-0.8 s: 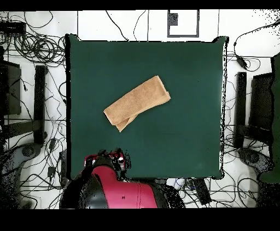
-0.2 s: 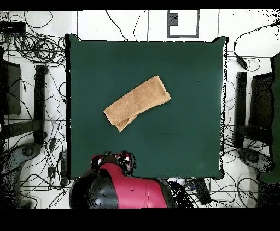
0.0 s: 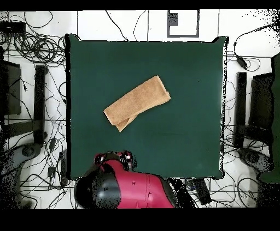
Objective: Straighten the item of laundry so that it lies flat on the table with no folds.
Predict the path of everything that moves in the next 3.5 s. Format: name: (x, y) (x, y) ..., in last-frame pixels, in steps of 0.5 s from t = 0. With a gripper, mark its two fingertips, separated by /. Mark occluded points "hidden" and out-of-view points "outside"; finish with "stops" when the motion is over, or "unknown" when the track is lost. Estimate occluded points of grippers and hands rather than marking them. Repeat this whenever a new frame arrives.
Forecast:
robot gripper: (112, 157)/(124, 156) (115, 153)/(126, 152) (118, 149)/(129, 148) (122, 145)/(132, 143) (122, 136)/(132, 135) (120, 130)/(130, 128) stops

